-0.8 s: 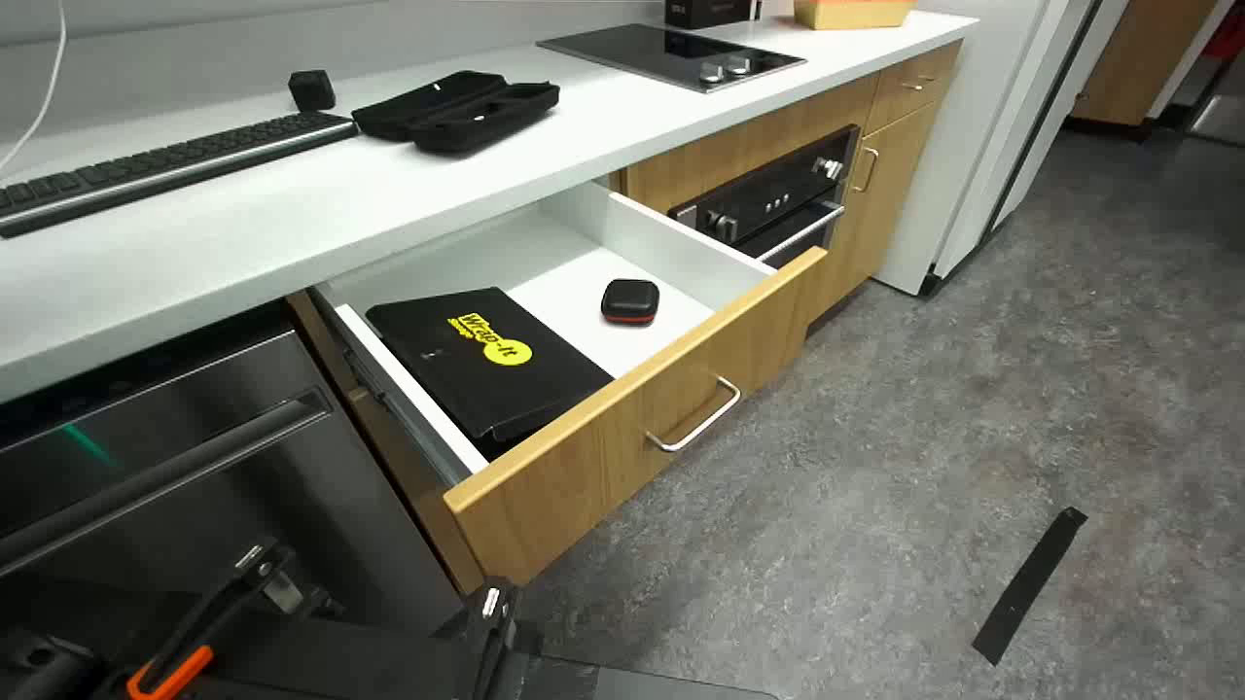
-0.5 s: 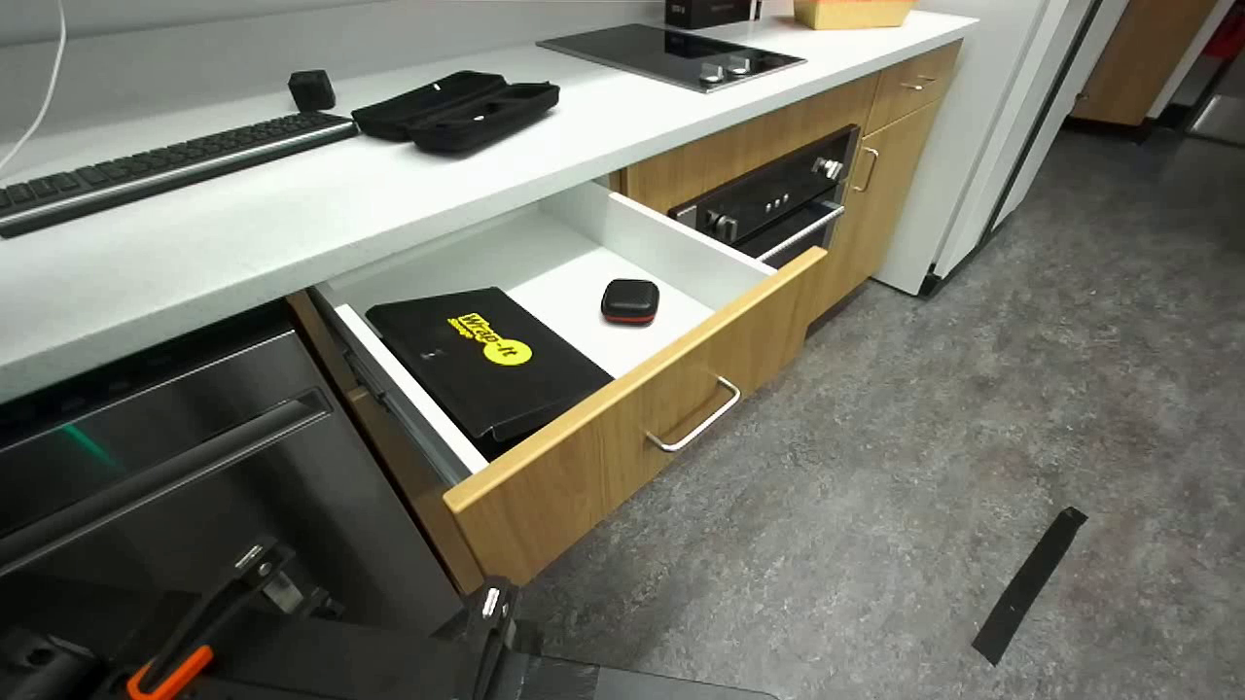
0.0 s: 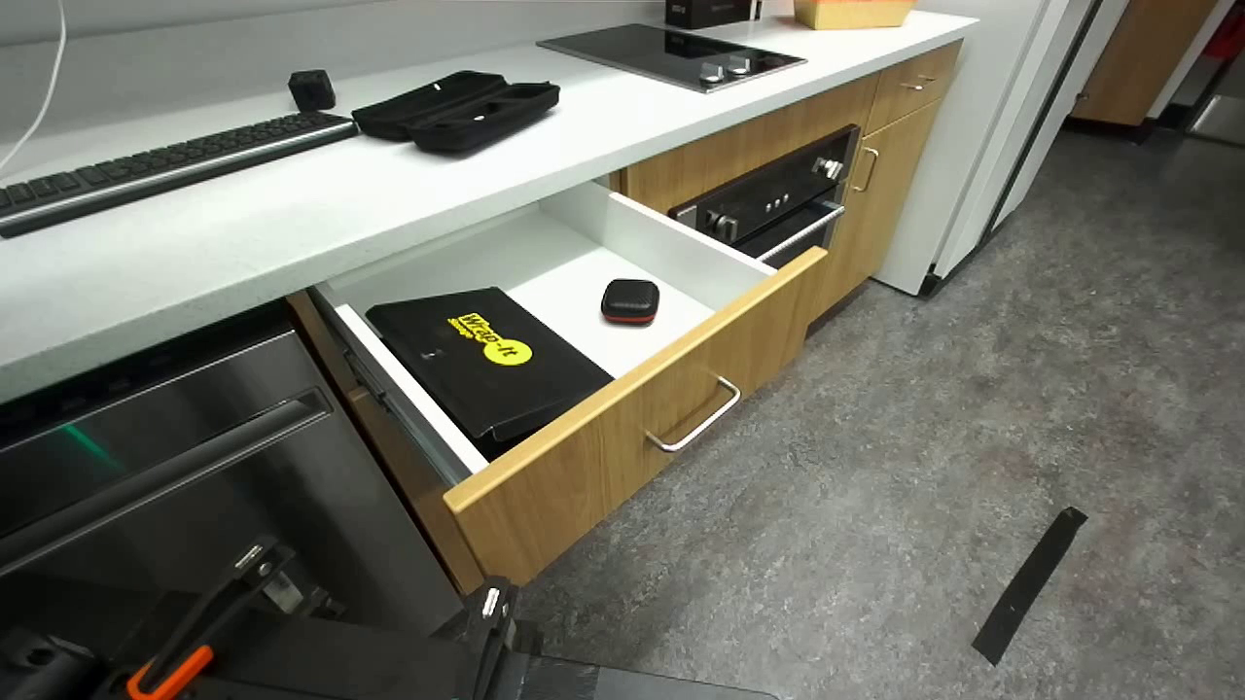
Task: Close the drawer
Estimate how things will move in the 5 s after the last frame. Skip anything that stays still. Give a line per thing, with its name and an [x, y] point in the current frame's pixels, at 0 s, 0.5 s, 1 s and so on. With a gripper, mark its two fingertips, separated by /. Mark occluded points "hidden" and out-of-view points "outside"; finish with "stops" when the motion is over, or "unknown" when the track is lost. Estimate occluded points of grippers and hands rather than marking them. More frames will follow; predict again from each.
wooden drawer with metal handle: [580, 366] [580, 366] [580, 366] [580, 366] [580, 366] [580, 366] [569, 359] [552, 349] [522, 322] [490, 295] [476, 284]
black pouch with yellow logo: [486, 362] [486, 362] [486, 362] [486, 362] [486, 362] [486, 362] [476, 353] [460, 339] [422, 305] [395, 282] hidden
small black and red case: [628, 301] [628, 301] [628, 301] [628, 301] [628, 301] [628, 301] [618, 295] [602, 285] [564, 259] [537, 241] hidden
black robot gripper: outside [408, 126]/[521, 161] [473, 157]/[582, 199] [535, 188]/[639, 235] [669, 242]/[777, 302] [767, 330]/[858, 405] [755, 361]/[831, 435] [702, 360]/[771, 425] [640, 325]/[696, 380] [583, 291]/[628, 336] [553, 281]/[599, 324]

